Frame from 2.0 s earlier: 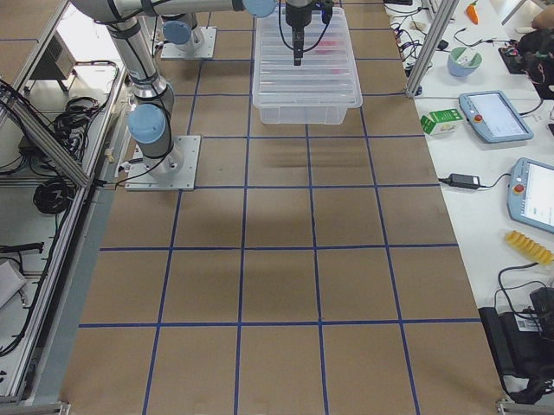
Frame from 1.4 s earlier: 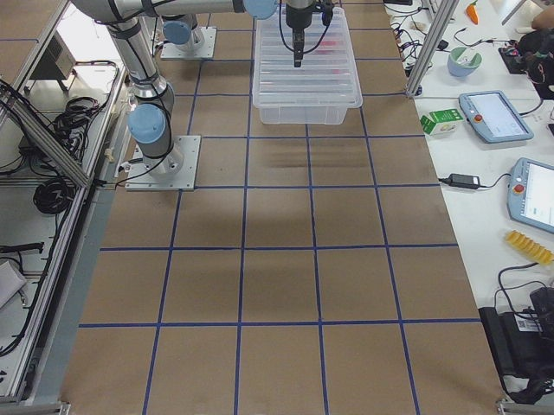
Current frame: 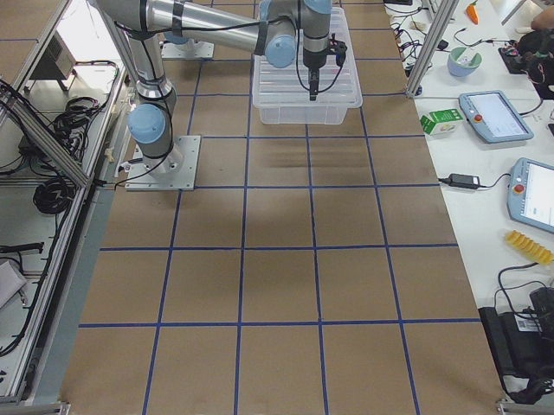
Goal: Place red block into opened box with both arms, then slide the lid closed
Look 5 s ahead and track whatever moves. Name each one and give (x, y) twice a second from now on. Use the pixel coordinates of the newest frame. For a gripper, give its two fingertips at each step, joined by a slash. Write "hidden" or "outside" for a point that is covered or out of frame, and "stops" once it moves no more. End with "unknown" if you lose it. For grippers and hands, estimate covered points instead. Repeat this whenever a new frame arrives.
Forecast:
clear plastic box lid: (305, 54) (305, 55) (305, 57) (305, 70) (306, 77) stops
black robot gripper: (313, 101)/(313, 96) (310, 113)/(310, 108) (308, 126)/(308, 121) (309, 141)/(309, 136) (308, 150)/(308, 145) (308, 152)/(308, 146) (308, 151)/(308, 146) (306, 138)/(306, 133) (302, 111)/(302, 106) (298, 83)/(298, 79) (296, 68)/(296, 64)

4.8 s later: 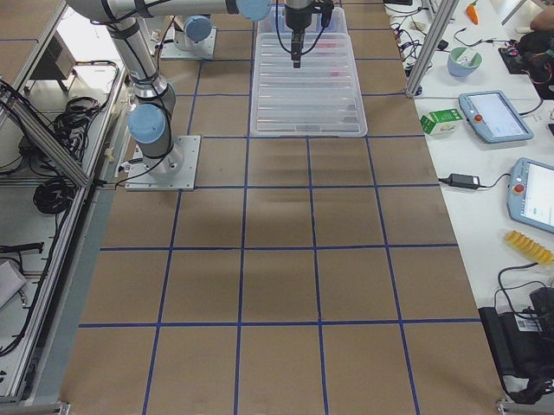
black robot gripper: (296, 68)/(296, 64) (296, 68)/(296, 64) (296, 68)/(296, 64) (297, 68)/(297, 64) (298, 69)/(298, 65) (299, 70)/(299, 66) (304, 87)/(304, 82) (309, 114)/(309, 109) (307, 134)/(307, 128) (304, 153)/(304, 147) (303, 157)/(303, 151)

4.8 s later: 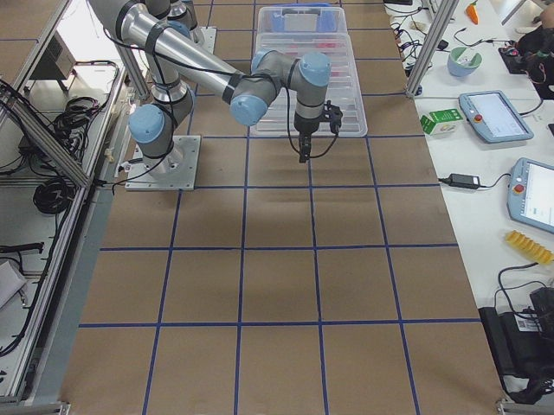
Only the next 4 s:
clear plastic box lid: (306, 80) (306, 70) (306, 60) (305, 56) (304, 51) stops
black robot gripper: (303, 163)/(303, 157) (304, 149)/(304, 144) (305, 136)/(305, 131) (307, 128)/(307, 122) (309, 119)/(309, 114) (309, 108)/(309, 103) (305, 91)/(305, 86) (301, 73)/(301, 69) (298, 62)/(298, 58)

